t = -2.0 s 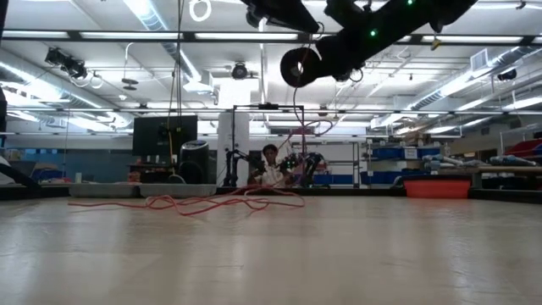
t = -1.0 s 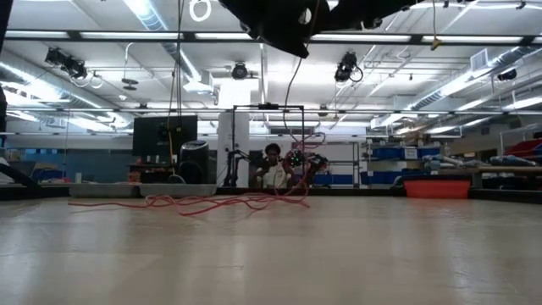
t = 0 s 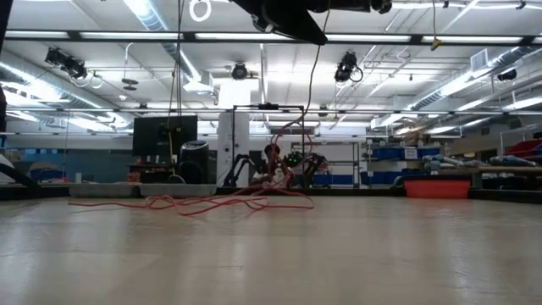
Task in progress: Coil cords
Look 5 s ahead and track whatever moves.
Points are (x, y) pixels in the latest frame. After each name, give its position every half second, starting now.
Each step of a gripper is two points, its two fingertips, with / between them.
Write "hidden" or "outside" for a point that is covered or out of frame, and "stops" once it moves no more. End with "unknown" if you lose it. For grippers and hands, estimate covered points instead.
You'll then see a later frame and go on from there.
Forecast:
black spool: (318, 0) (322, 0) (323, 0) (323, 0) (322, 0) (322, 0) (322, 0) (331, 15) (336, 38) (327, 52) (311, 39)
robot's left gripper: (322, 43)/(325, 43) (325, 45)/(328, 44) (330, 46)/(334, 43) (332, 43)/(335, 41) (332, 42)/(332, 42) (322, 57)/(322, 57) (325, 51)/(325, 51) (304, 65)/(304, 65) (311, 41)/(311, 41) (319, 24)/(319, 24) (320, 20)/(320, 20)
robot's right gripper: (324, 4)/(324, 4) outside outside outside outside outside outside (338, 14)/(338, 14) (348, 53)/(348, 53) (334, 58)/(334, 58) (319, 49)/(319, 49)

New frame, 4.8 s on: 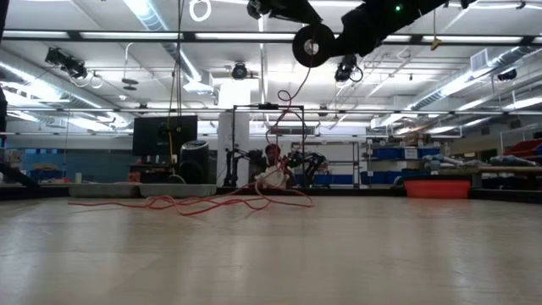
red cord: (240, 189) (240, 188) (244, 186) (259, 186) (264, 190) (268, 195) (272, 198) (273, 198) (273, 198) (270, 198) (264, 197)
black spool: (313, 46) (308, 29) (316, 19) (323, 2) (325, 3) (327, 5) (328, 4) (330, 1) stops
robot's left gripper: (319, 22)/(319, 22) (318, 23)/(319, 23) (313, 29)/(319, 28) (317, 38)/(323, 34) (333, 65)/(341, 62) (335, 75)/(342, 72) (339, 73)/(345, 69) (350, 53)/(357, 47) (361, 59)/(369, 53) (360, 61)/(361, 61) (335, 81)/(335, 81)
robot's right gripper: (322, 53)/(322, 53) (318, 40)/(318, 40) (324, 31)/(324, 31) (333, 14)/(333, 14) (334, 12)/(334, 12) (337, 16)/(337, 16) (339, 14)/(339, 14) (338, 12)/(338, 12) (336, 7)/(336, 7) (335, 7)/(335, 7) outside

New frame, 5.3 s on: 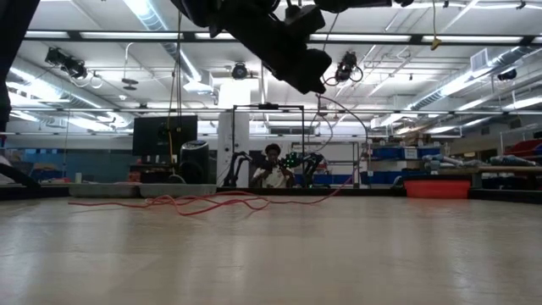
red cord: (259, 196) (254, 195) (249, 194) (255, 196) (257, 196) (256, 195) (256, 195) (254, 194) (254, 195) (260, 195) (272, 198)
black spool: (333, 0) (353, 24) (375, 61) (376, 80) (362, 84) (332, 57) (322, 24) (336, 7) (345, 9) (347, 15) (351, 7)
robot's left gripper: (324, 92)/(324, 92) (305, 83)/(305, 83) (294, 77)/(294, 77) (310, 39)/(310, 39) (328, 4)/(328, 4) (339, 2)/(339, 2) (324, 52)/(324, 52) (302, 56)/(302, 56) (302, 49)/(304, 52) (301, 63)/(305, 68) (313, 74)/(318, 75)
robot's right gripper: (343, 4)/(343, 4) (363, 38)/(363, 38) (384, 70)/(384, 70) (395, 89)/(395, 89) (368, 89)/(368, 89) (337, 65)/(337, 65) (324, 36)/(324, 36) (348, 23)/(348, 23) (351, 29)/(351, 29) (355, 28)/(355, 28) (360, 20)/(360, 20)

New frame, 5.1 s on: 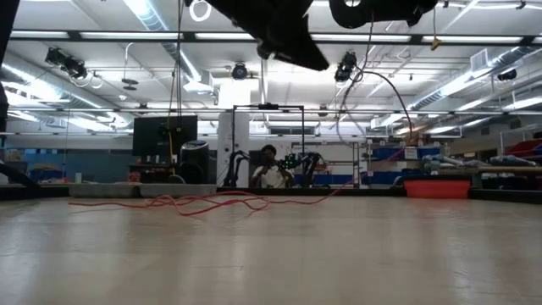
red cord: (274, 199) (273, 199) (271, 199) (270, 198) (268, 198) (260, 196) stops
black spool: (351, 5) (346, 0) hidden hidden hidden hidden (339, 16) (341, 36) (325, 61) (312, 61) (305, 45)
robot's left gripper: (323, 69)/(328, 67) (342, 42)/(349, 35) (344, 32)/(351, 24) (346, 38)/(351, 33) (344, 47)/(344, 47) (315, 56)/(315, 56) (302, 32)/(302, 32) (304, 30)/(304, 30) (306, 40)/(306, 40) (309, 44)/(309, 44) (311, 38)/(311, 38)
robot's right gripper: (360, 18)/(360, 18) (350, 3)/(350, 3) outside outside outside (341, 8)/(341, 8) (348, 31)/(348, 31) (352, 48)/(352, 48) (328, 79)/(328, 79) (321, 68)/(321, 68) (314, 55)/(314, 55)

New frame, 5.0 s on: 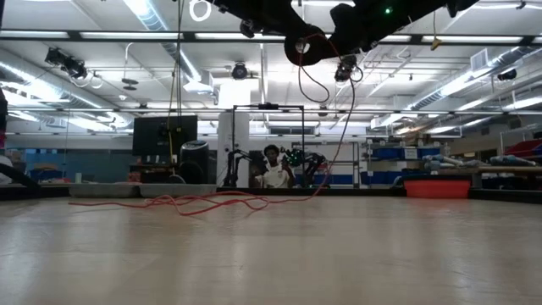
red cord: (257, 195) (258, 195) (258, 195) (257, 195) (255, 195) (250, 194) (244, 193) (240, 193) (236, 193) stops
black spool: (305, 45) (304, 41) (304, 31) (305, 22) (308, 16) (323, 3) (355, 20) (385, 50) (397, 68) (401, 76) (378, 81)
robot's left gripper: (311, 38)/(311, 38) (311, 39)/(316, 37) (314, 48)/(320, 46) (316, 52)/(319, 51) (318, 70)/(318, 70) (300, 100)/(300, 101) (282, 100)/(282, 100) (270, 90)/(270, 90) (254, 80)/(254, 80) (244, 59)/(244, 59) (258, 26)/(258, 26)
robot's right gripper: (314, 55)/(314, 55) (312, 53)/(312, 53) (311, 44)/(311, 44) (311, 42)/(311, 42) (311, 35)/(311, 35) (329, 11)/(329, 11) (364, 32)/(364, 32) (397, 68)/(397, 68) (407, 78)/(407, 78) (414, 87)/(414, 87) (393, 89)/(393, 89)

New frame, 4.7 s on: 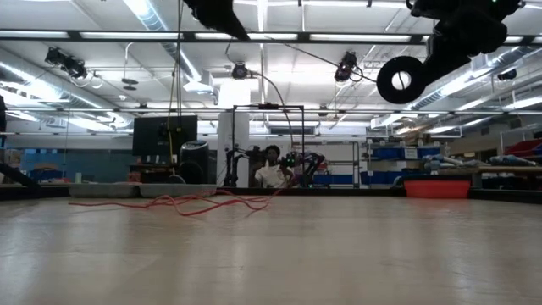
black spool: (401, 80) (363, 82) (343, 89) (324, 68) (308, 34) (309, 11) (321, 7) (336, 40) (335, 49) (327, 38) (320, 23)
robot's left gripper: (249, 41)/(249, 41) (260, 24)/(260, 24) (267, 3)/(267, 3) outside outside (299, 26)/(299, 26) (265, 55)/(265, 55) (276, 26)/(276, 26) (315, 7)/(315, 7) outside (339, 13)/(339, 13)
robot's right gripper: (413, 91)/(413, 91) (370, 82)/(370, 82) (355, 91)/(355, 91) (334, 73)/(334, 73) (315, 45)/(315, 45) (313, 28)/(313, 28) (330, 15)/(330, 15) (348, 56)/(348, 56) (343, 58)/(343, 58) (332, 47)/(332, 47) (322, 31)/(322, 31)

